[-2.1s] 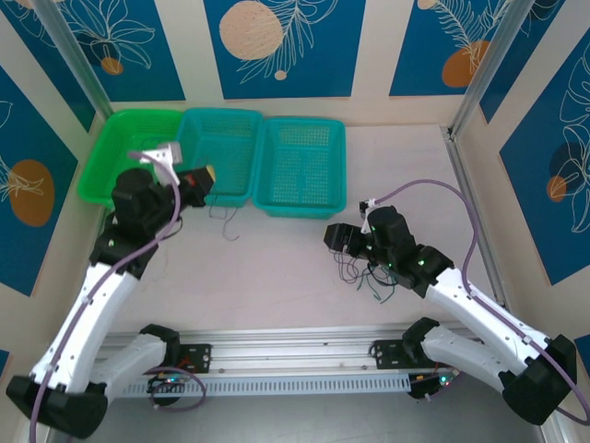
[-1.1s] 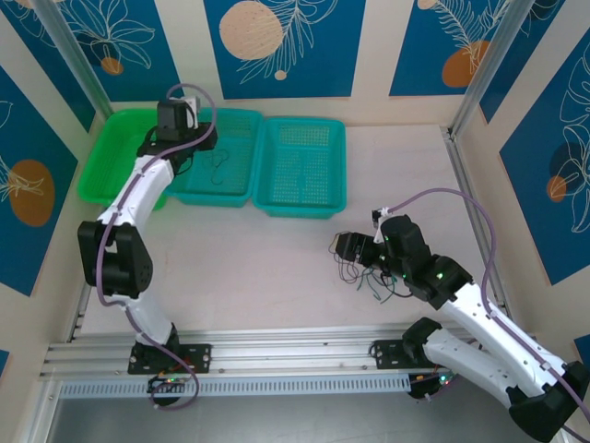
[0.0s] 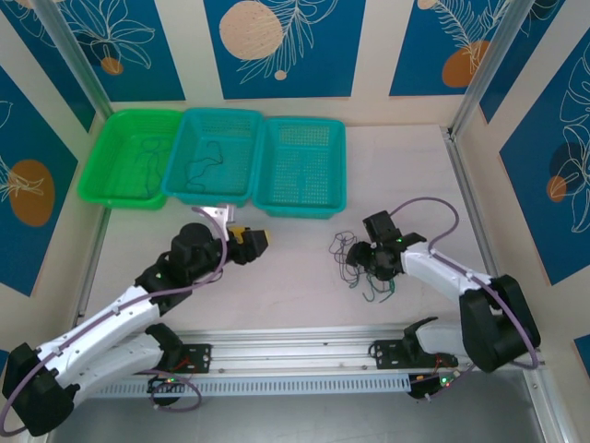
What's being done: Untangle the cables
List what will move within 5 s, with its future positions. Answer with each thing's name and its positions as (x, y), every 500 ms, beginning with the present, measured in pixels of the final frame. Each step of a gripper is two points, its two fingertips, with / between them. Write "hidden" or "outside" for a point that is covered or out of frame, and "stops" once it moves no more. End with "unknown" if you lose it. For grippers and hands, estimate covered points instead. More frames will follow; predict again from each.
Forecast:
thin dark cable: (345, 256) (322, 263) (299, 271) (288, 267) (274, 259) (260, 250) (245, 241) (238, 260) (247, 256) (241, 258) (229, 254)
thin dark cable: (349, 263) (326, 269) (303, 276) (295, 274) (285, 266) (275, 256) (265, 246) (269, 246) (268, 249) (280, 252) (345, 249)
thin green cable: (376, 283) (348, 284) (320, 285) (314, 285) (324, 281) (337, 275) (350, 269) (356, 271) stops
thin green cable: (381, 283) (352, 284) (324, 285) (318, 284) (328, 280) (343, 274) (357, 269) (364, 269) stops
robot's left gripper: (250, 229)/(267, 231) (248, 236)/(266, 237) (251, 249)/(271, 247) (246, 259)/(267, 259) (270, 252)/(271, 252) (246, 235)/(246, 235) (203, 228)/(203, 228) (224, 227)/(224, 227) (227, 228)/(227, 228) (217, 231)/(217, 231) (201, 233)/(201, 233)
robot's right gripper: (353, 260)/(373, 269) (345, 263)/(345, 263) (300, 275)/(300, 275) (295, 278)/(296, 277) (297, 275)/(299, 274) (331, 262)/(335, 262) (346, 258)/(351, 260) (310, 255)/(326, 253) (265, 250)/(279, 241) (271, 249)/(272, 249) (367, 244)/(367, 244)

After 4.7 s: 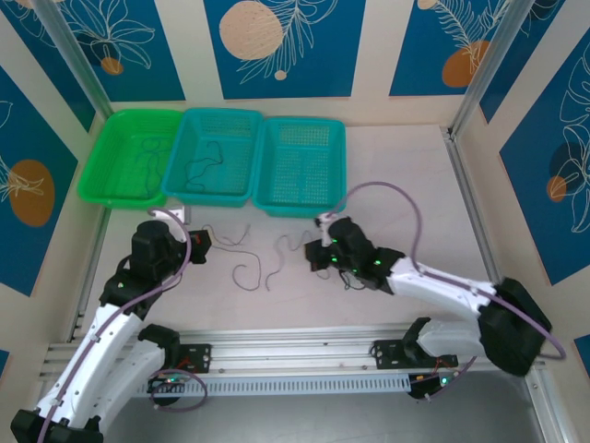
thin dark cable: (234, 256) (226, 253) (201, 191) (215, 120) (221, 175) stops
thin dark cable: (295, 255) (378, 245) (372, 243) (373, 244) (370, 245) (356, 246) (330, 252) (327, 247) (329, 241) (336, 241) (327, 239)
thin green cable: (364, 269) (364, 269) (364, 269) (364, 269) (364, 269) (364, 269) (363, 272) (363, 272) (363, 271) (363, 271) (351, 275)
robot's left gripper: (208, 232)/(208, 232) (198, 233)/(198, 233) (199, 153)/(199, 153) (190, 90)/(190, 90) (189, 149)/(211, 142) (207, 139)/(228, 139) (278, 236)/(293, 250) (311, 256)/(325, 272) (325, 247)/(336, 261) (344, 241)/(349, 247) (334, 239)/(334, 239)
robot's right gripper: (306, 247)/(306, 247) (395, 242)/(395, 243) (373, 244)/(374, 244) (373, 244)/(373, 244) (370, 246)/(371, 246) (349, 242)/(349, 242) (317, 240)/(317, 240) (309, 234)/(310, 234) (320, 225)/(320, 225) (324, 225)/(324, 225) (335, 235)/(351, 239)

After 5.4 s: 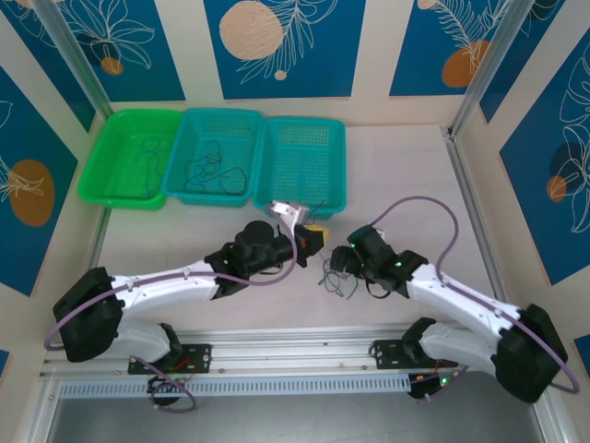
thin dark cable: (318, 236) (291, 251) (285, 254) (269, 251) (242, 243) (216, 190) (204, 118) (215, 148) (218, 166) (219, 170) (219, 174)
thin green cable: (336, 280) (332, 272) (364, 266) (379, 263) (374, 260) (367, 259) (360, 258) (360, 258) (346, 257) (327, 257) (307, 258)
thin green cable: (339, 278) (336, 268) (368, 261) (383, 256) (379, 254) (372, 253) (365, 254) (365, 254) (353, 254) (336, 254) (317, 255)
robot's left gripper: (327, 231)/(327, 232) (294, 220)/(294, 220) (188, 212)/(188, 212) (183, 212)/(184, 212) (164, 195)/(165, 195) (187, 154)/(187, 154) (183, 55)/(184, 55) (196, 72)/(197, 72) (213, 150)/(222, 149) (196, 134)/(218, 129) (262, 228)/(278, 234)
robot's right gripper: (338, 258)/(366, 265) (344, 267)/(346, 268) (390, 269)/(391, 270) (397, 269)/(398, 270) (403, 269)/(404, 271) (370, 256)/(371, 257) (368, 257)/(369, 258) (368, 256)/(369, 257) (367, 257)/(368, 258) (353, 257)/(354, 257) (317, 253)/(318, 253)

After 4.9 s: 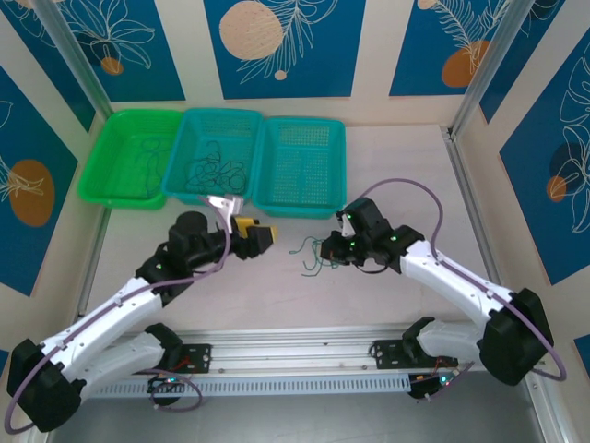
thin green cable: (311, 257) (289, 264) (291, 260) (296, 255) (303, 257) (286, 255) (270, 253) (284, 254) (280, 246) (278, 212) (275, 178)
thin green cable: (321, 255) (300, 259) (303, 256) (328, 250) (357, 251) (368, 249) (368, 228) (337, 194) (303, 179) stops
robot's left gripper: (259, 221)/(275, 227) (273, 250)/(282, 250) (263, 245)/(263, 245) (249, 245)/(249, 245) (241, 243)/(241, 243) (226, 241)/(226, 241) (234, 242)/(234, 242) (239, 233)/(239, 233) (232, 230)/(232, 230) (233, 191)/(233, 191) (259, 148)/(259, 148)
robot's right gripper: (322, 253)/(323, 253) (296, 257)/(297, 257) (296, 252)/(299, 252) (329, 247)/(330, 248) (368, 251)/(370, 253) (401, 244)/(401, 245) (383, 238)/(383, 239) (329, 164)/(329, 164) (308, 158)/(317, 161) (339, 155)/(348, 157) (366, 194)/(377, 197)

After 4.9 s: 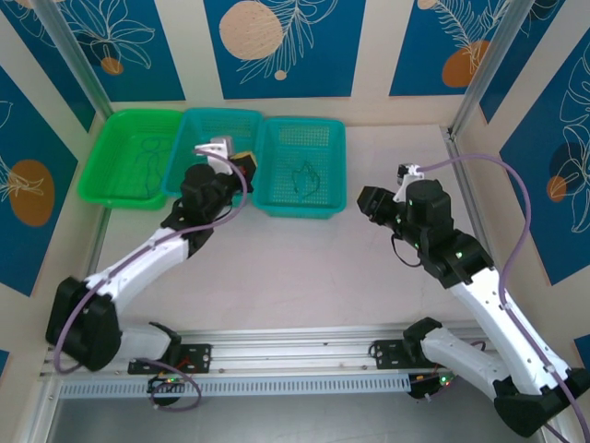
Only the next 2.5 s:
thin green cable: (272, 179) (286, 174) (300, 169) stops
robot's left gripper: (251, 154)/(251, 154) (280, 130)/(281, 130) (267, 137)/(288, 138) (209, 184)/(237, 186) (167, 217)/(204, 216) (161, 223)/(195, 221)
robot's right gripper: (363, 190)/(373, 193) (372, 200)/(383, 204) (375, 205)/(390, 210) (390, 203)/(412, 214) (382, 201)/(411, 206) (375, 207)/(406, 209)

